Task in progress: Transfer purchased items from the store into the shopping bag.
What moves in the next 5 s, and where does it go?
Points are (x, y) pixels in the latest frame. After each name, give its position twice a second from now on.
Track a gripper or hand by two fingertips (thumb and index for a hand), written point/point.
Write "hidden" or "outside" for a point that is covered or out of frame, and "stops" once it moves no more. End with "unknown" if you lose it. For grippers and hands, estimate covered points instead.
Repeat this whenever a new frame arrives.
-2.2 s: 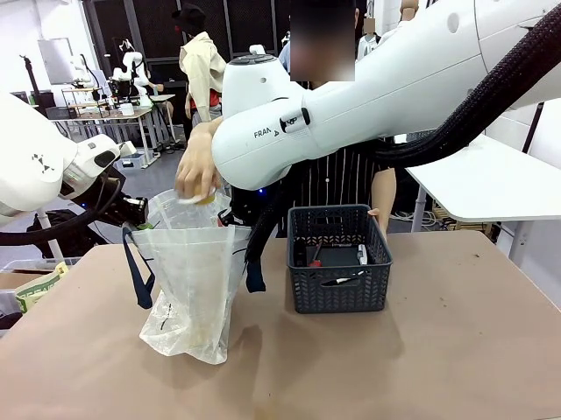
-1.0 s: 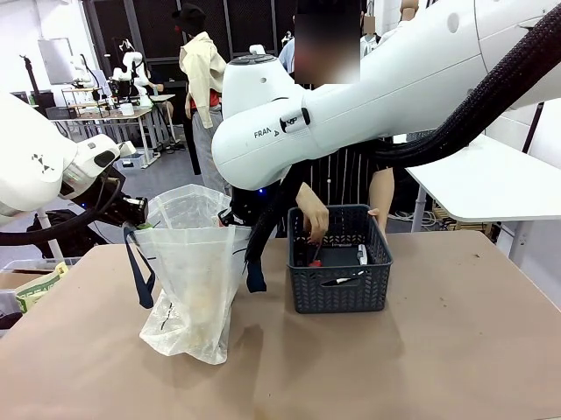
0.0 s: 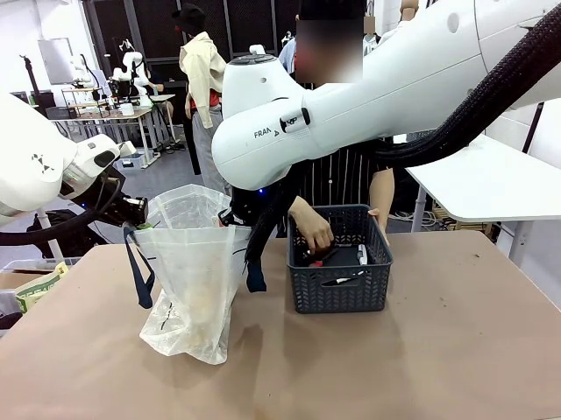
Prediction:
black rectangular item: (314, 254) (324, 260) (326, 261) (326, 262) (326, 263) (320, 244) (313, 220) (308, 200) hidden (195, 189) hidden
red and black tool: (321, 261) (324, 274) (326, 277) (326, 278) (327, 278) (319, 256) (310, 228) (302, 206) hidden hidden hidden
black and white marker: (342, 280) (342, 282) (342, 283) (342, 283) (342, 283) (339, 257) (336, 226) (334, 200) hidden (188, 204) hidden
hand on the left: (313, 251)/(330, 245) (318, 247)/(332, 249) (322, 252)/(336, 258) (326, 261)/(342, 270) (330, 269)/(347, 281) (326, 249)/(343, 260) (320, 221)/(336, 231) (296, 191)/(307, 200) (219, 163)/(206, 172) (202, 195)/(182, 204) (218, 219)/(197, 227)

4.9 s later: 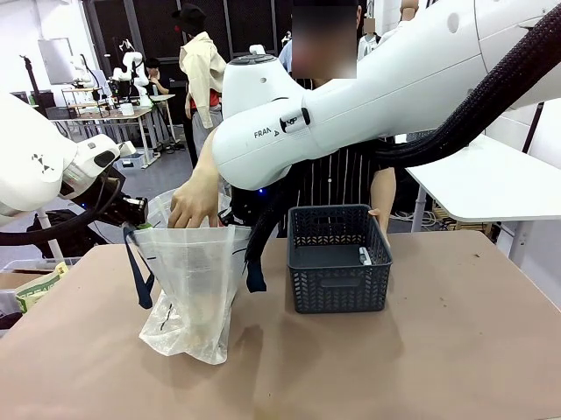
white tote bag with navy handles: (193, 273) (193, 273) (193, 273) (193, 273) (193, 273) (193, 273) (193, 273) (193, 273) (189, 277) (186, 282) (185, 285)
dark gray plastic basket: (338, 258) (338, 258) (338, 258) (338, 258) (338, 258) (338, 258) (338, 258) (338, 246) (349, 208) (373, 177) (403, 158)
small white stapler: (365, 258) (365, 258) (365, 258) (335, 257) hidden hidden hidden hidden hidden hidden hidden
hand on the left: (213, 228)/(189, 235) (237, 185)/(226, 192) (350, 256)/(361, 262) (330, 255)/(346, 264) outside (202, 200)/(164, 206) outside (289, 224)/(293, 245) (302, 196)/(305, 211) (337, 171)/(344, 180) (380, 151)/(387, 161)
hand on the right: (368, 213)/(387, 242) (368, 213)/(387, 242) (368, 213)/(387, 242) (368, 213)/(387, 242) (368, 213)/(387, 242) (368, 213)/(387, 242) (368, 213)/(383, 238) (362, 198)/(375, 221) outside outside outside
robot's left gripper: (150, 231)/(149, 231) (150, 231)/(149, 231) (149, 231)/(149, 231) (149, 231)/(149, 231) (149, 231)/(149, 231) (149, 231)/(149, 231) (149, 231)/(149, 231) (164, 230)/(156, 232) (178, 231)/(157, 238) (188, 220)/(166, 235) (189, 219)/(172, 237)
robot's right gripper: (252, 246)/(252, 246) (252, 246)/(252, 246) (252, 246)/(252, 246) (252, 246)/(252, 246) (252, 246)/(252, 246) (252, 246)/(252, 246) (252, 246)/(252, 246) (252, 246)/(252, 246) (244, 246)/(244, 246) (230, 252)/(230, 252) (214, 249)/(213, 249)

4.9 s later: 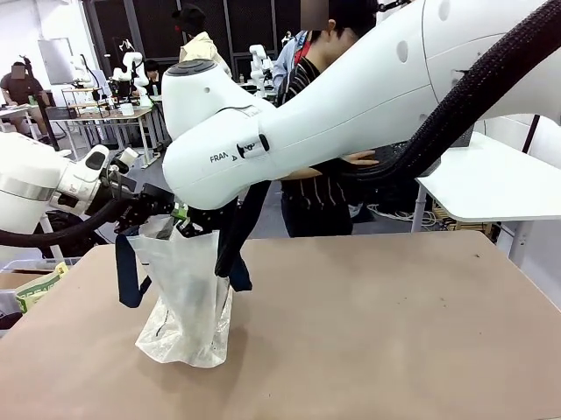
dark gray plastic basket: (397, 158) (429, 156) (470, 157) (485, 166) (493, 169) stops
hand on the left: (373, 152)/(379, 162) (407, 148)/(421, 158) (446, 151)/(468, 159) (469, 148)/(494, 158) (474, 160)/(496, 171) (474, 163)/(492, 176) (474, 167)/(488, 180) stops
robot's left gripper: (189, 218)/(171, 236) (193, 210)/(180, 230) (198, 210)/(187, 232) (205, 214)/(194, 235) (211, 222)/(201, 239) (209, 228)/(206, 235) (207, 232)/(207, 233) (206, 233)/(206, 233) stops
robot's right gripper: (216, 249)/(215, 249) (212, 253)/(212, 253) (205, 254)/(205, 254) (204, 253)/(204, 253) (201, 254)/(201, 254) (202, 253)/(201, 254) (202, 253)/(201, 253) (205, 248)/(204, 249) (218, 240)/(198, 250) stops

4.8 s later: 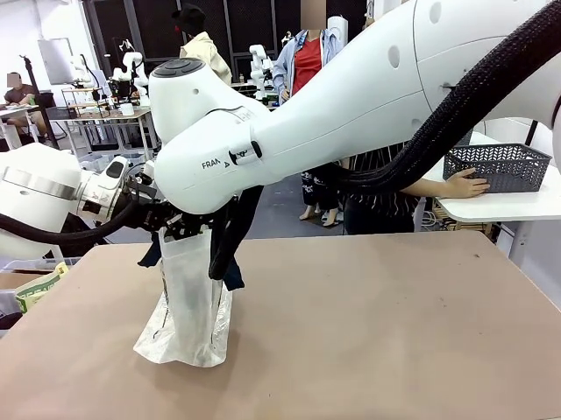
robot's left gripper: (206, 233)/(206, 234) (211, 226)/(203, 240) (212, 225)/(204, 241) (214, 228)/(205, 244) (215, 229)/(205, 245) (213, 227)/(201, 251) (210, 224)/(199, 249) (204, 218)/(196, 245) (204, 194)/(201, 226) (206, 191)/(202, 224) (216, 199)/(207, 229)

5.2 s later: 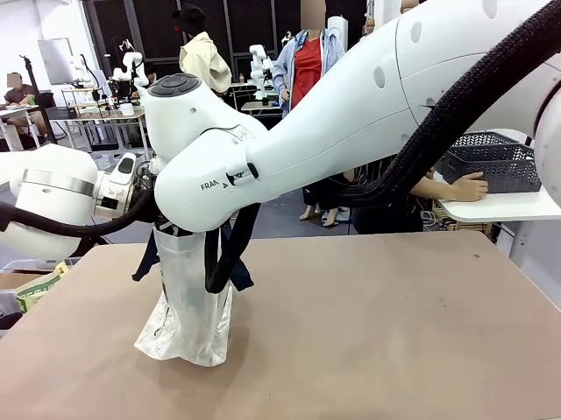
white tote bag with navy handles: (191, 286) (193, 284) (195, 283) (196, 283) (196, 283) (196, 283) (196, 283) (195, 283) (193, 283) (187, 283) (146, 276)
robot's left gripper: (219, 204)/(206, 233) (221, 211)/(206, 239) (223, 215)/(208, 241) (223, 222)/(213, 238) (219, 230)/(218, 232) (218, 232)/(218, 232) (218, 232)/(218, 233) (216, 234)/(215, 234) (209, 237)/(208, 237) (200, 234)/(199, 234) (167, 210)/(166, 211)
robot's right gripper: (212, 243)/(187, 254) (213, 243)/(187, 253) (213, 243)/(187, 253) (213, 243)/(187, 253) (213, 243)/(187, 253) (220, 233)/(179, 248) (244, 204)/(202, 218) (386, 137)/(337, 148) (509, 183)/(453, 183) (509, 210)/(455, 205) (510, 207)/(456, 202)

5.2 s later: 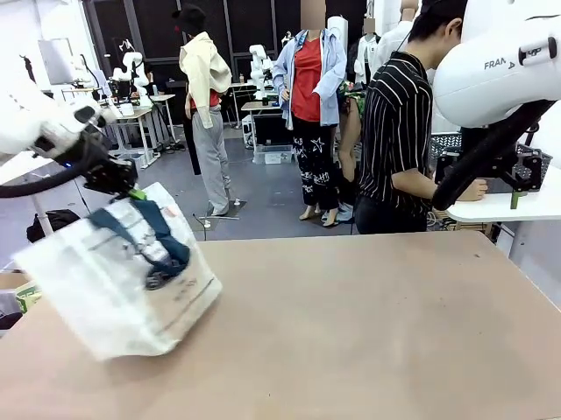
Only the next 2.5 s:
white tote bag with navy handles: (121, 272) (73, 242) (58, 261) (42, 279) (39, 283) (39, 283)
robot's left gripper: (145, 200)/(145, 201) (79, 182)/(78, 183) (31, 187)/(30, 187) (38, 178)/(21, 184) (99, 140)/(65, 149) (175, 189)/(140, 194)

